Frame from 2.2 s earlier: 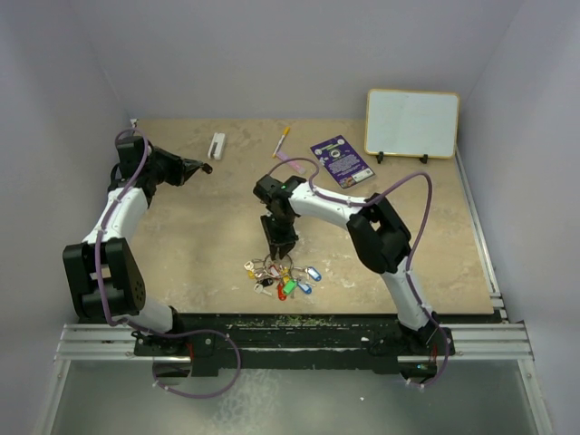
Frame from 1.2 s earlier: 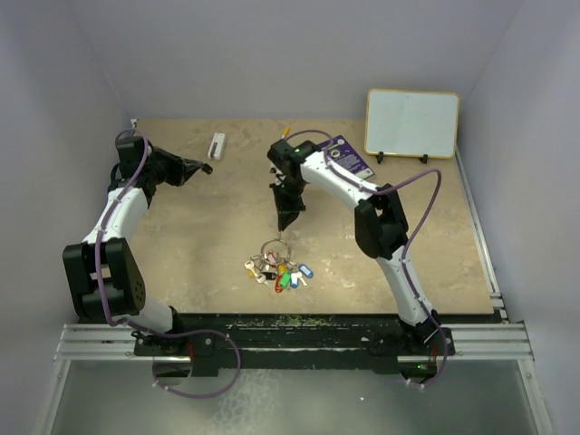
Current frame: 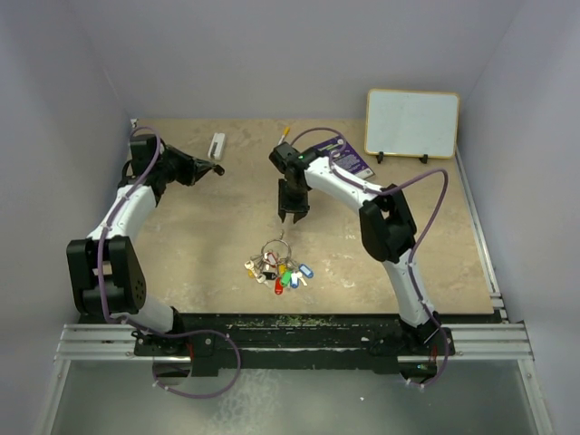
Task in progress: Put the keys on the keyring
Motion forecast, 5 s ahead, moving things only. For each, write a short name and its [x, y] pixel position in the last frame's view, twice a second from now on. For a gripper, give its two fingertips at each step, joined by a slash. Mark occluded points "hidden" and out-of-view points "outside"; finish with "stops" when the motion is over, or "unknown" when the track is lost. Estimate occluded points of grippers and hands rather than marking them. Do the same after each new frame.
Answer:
large keyring with colorful keys: [278, 268] [278, 268] [278, 269] [278, 271] [278, 273] [278, 271] [272, 225] [258, 208] [240, 192] [243, 187] [241, 187]
black-headed key: [217, 169] [223, 169] [224, 169] [224, 169] [224, 169] [228, 166] [240, 166] [248, 166] stops
robot's left gripper: [213, 164]/[213, 164] [219, 163]/[219, 163] [220, 163]/[220, 163] [220, 163]/[220, 163] [220, 164]/[220, 164] [224, 160]/[224, 160] [238, 163]/[238, 163] [245, 160]/[245, 160] stops
robot's right gripper: [283, 221]/[293, 222] [275, 229]/[284, 229] [283, 237]/[285, 237] [281, 243]/[285, 243] [284, 247]/[284, 247] [281, 241]/[281, 241] [264, 191]/[264, 191] [251, 168]/[251, 168] stops

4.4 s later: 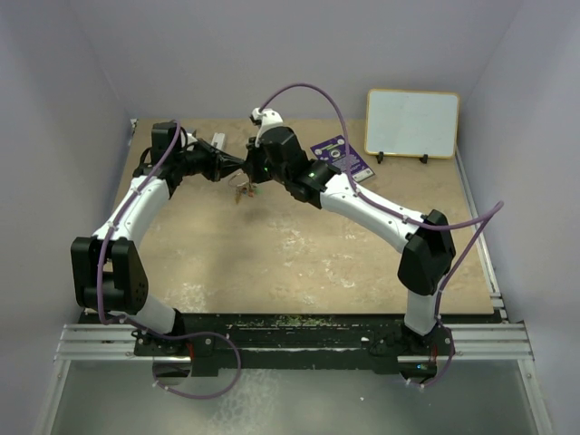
large keyring with colorful keys: [243, 187] [241, 187] [249, 196] [259, 193] [257, 191] [253, 199] [256, 205] [271, 200] [265, 192] [274, 206] [269, 198]
black-headed key: [248, 167] [249, 166] [249, 165] [250, 163] [249, 160] [253, 158] [257, 158] [260, 159] [261, 159] [262, 164] [262, 168]
robot's left gripper: [247, 162]/[247, 162] [247, 162]/[247, 162] [248, 162]/[248, 161] [249, 161]/[249, 160] [248, 157]/[248, 156] [252, 155]/[252, 155] [257, 154]/[257, 154] [257, 153]/[257, 153] [258, 153]/[258, 153] [259, 159]/[259, 159] [258, 164]/[258, 163]
robot's right gripper: [245, 165]/[245, 165] [248, 166]/[248, 166] [249, 165]/[249, 165] [250, 165]/[250, 165] [249, 163]/[249, 163] [248, 171]/[248, 171] [259, 185]/[259, 185] [269, 163]/[269, 163] [264, 160]/[264, 160] [266, 180]/[266, 180] [271, 170]/[271, 170]

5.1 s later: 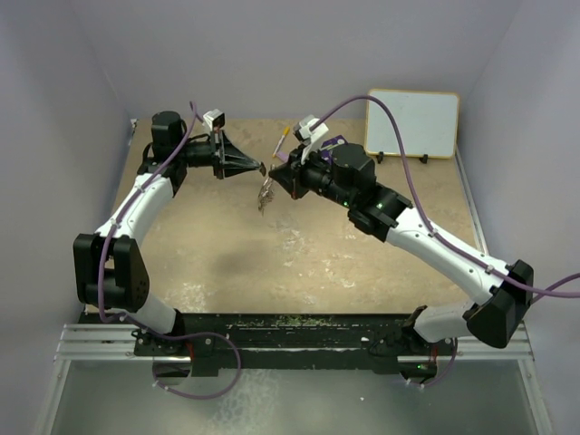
large keyring with colorful keys: [266, 193] [275, 211] [260, 197] [253, 191] [267, 208] [270, 209] [268, 212] [277, 225] [270, 225] [265, 225] [264, 225]
black-headed key: [262, 169] [261, 170] [260, 168] [260, 168] [257, 169] [257, 169] [255, 181] [257, 190] stops
robot's left gripper: [258, 164]/[258, 164] [257, 167]/[257, 167] [256, 168]/[256, 167] [256, 168]/[256, 167] [256, 168]/[256, 168] [255, 167]/[255, 167] [254, 178]/[254, 177] [255, 188]/[255, 188] stops
robot's right gripper: [271, 171]/[271, 171] [264, 175]/[264, 175] [258, 170]/[258, 170] [258, 171]/[258, 171] [257, 175]/[257, 175] [262, 174]/[262, 174] [262, 185]/[262, 185] [267, 192]/[267, 192] [262, 196]/[262, 196] [257, 196]/[257, 196] [257, 196]/[257, 196]

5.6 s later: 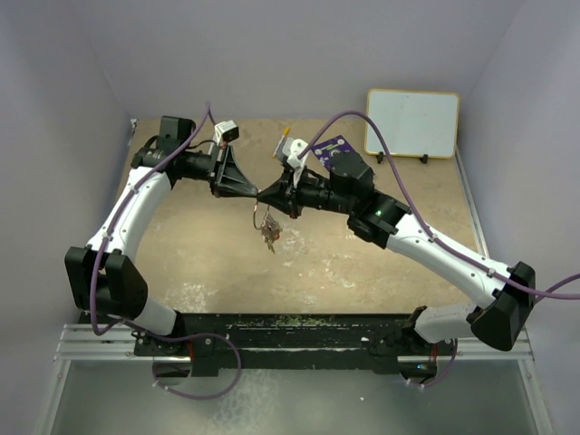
large keyring with colorful keys: [267, 226] [257, 219] [265, 218] [265, 217] [261, 221] [272, 229] [294, 227] [276, 215] [274, 218] [297, 234] [283, 226]
black-headed key: [258, 191] [258, 188] [259, 187] [260, 186] [261, 184] [267, 191] [273, 198] [281, 200] [285, 197] stops
robot's left gripper: [258, 192]/[258, 191] [259, 189]/[259, 189] [260, 188]/[260, 187] [262, 187]/[262, 187] [264, 189]/[264, 188] [267, 193]/[267, 192] [271, 196]/[271, 196] [281, 201]/[281, 201] stops
robot's right gripper: [257, 196]/[257, 196] [256, 193]/[256, 193] [256, 193]/[256, 193] [259, 193]/[259, 193] [261, 196]/[261, 196] [276, 209]/[276, 209] [292, 189]/[292, 189] [288, 198]/[288, 198] stops

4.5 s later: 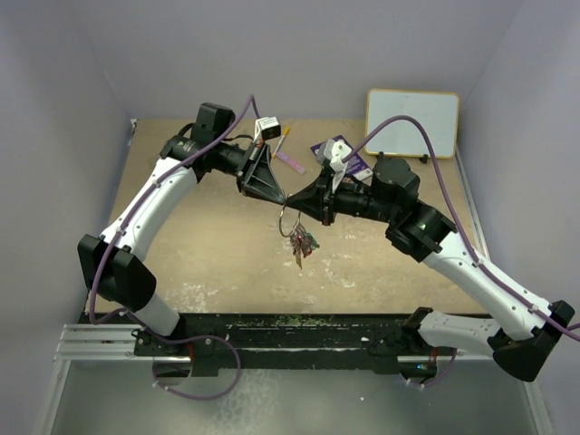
large keyring with colorful keys: [298, 235] [283, 226] [282, 225] [294, 231] [289, 233] [288, 233] [280, 230] [279, 230] [280, 230] [288, 230] [282, 230]

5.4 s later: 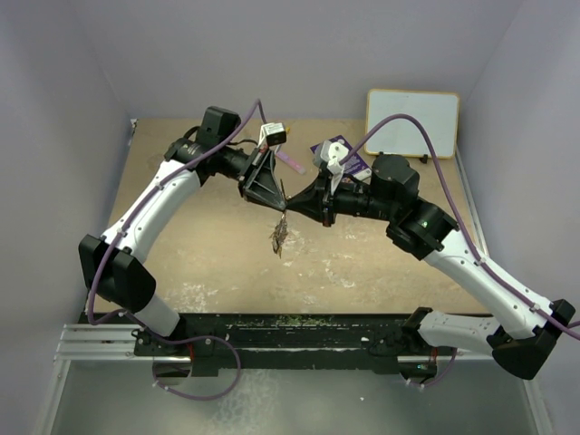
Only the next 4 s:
large keyring with colorful keys: [280, 232] [286, 233] [285, 247] [278, 273] [277, 263] [305, 243] [292, 247] [293, 255] [301, 255]
black-headed key: [283, 191] [283, 191] [298, 202] [295, 202] [296, 212] [294, 220] stops
robot's left gripper: [286, 205]/[286, 205] [287, 207]/[287, 207] [289, 206]/[289, 206] [290, 204]/[290, 204] [291, 215]/[291, 215] [288, 226]/[288, 226] [289, 228]/[289, 228] stops
robot's right gripper: [285, 203]/[285, 203] [283, 207]/[283, 207] [282, 228]/[282, 228] [295, 244]/[295, 244] [295, 230]/[295, 230] [301, 221]/[301, 221] [292, 224]/[292, 224] [300, 228]/[300, 228] [296, 228]/[296, 228]

